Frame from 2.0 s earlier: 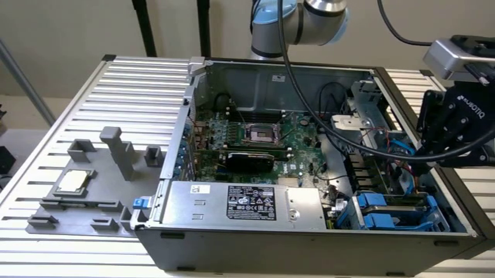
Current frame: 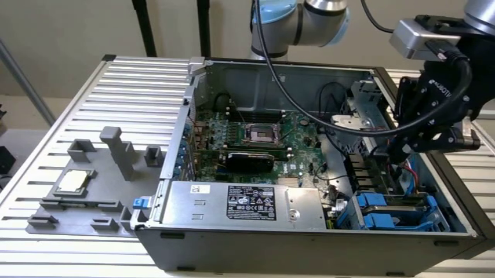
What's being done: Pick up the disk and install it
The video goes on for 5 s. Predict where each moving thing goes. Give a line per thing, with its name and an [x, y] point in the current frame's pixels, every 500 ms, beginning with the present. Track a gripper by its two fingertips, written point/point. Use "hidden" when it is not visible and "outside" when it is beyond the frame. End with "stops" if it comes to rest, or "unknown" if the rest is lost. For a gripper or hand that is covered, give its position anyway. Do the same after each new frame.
gripper: [394, 153]/[396, 156] [392, 160]/[394, 164] [398, 169]/[400, 173] [403, 177]/[405, 181] [405, 180]/[407, 184] [401, 183]/[403, 188] [400, 186]/[402, 190] stops

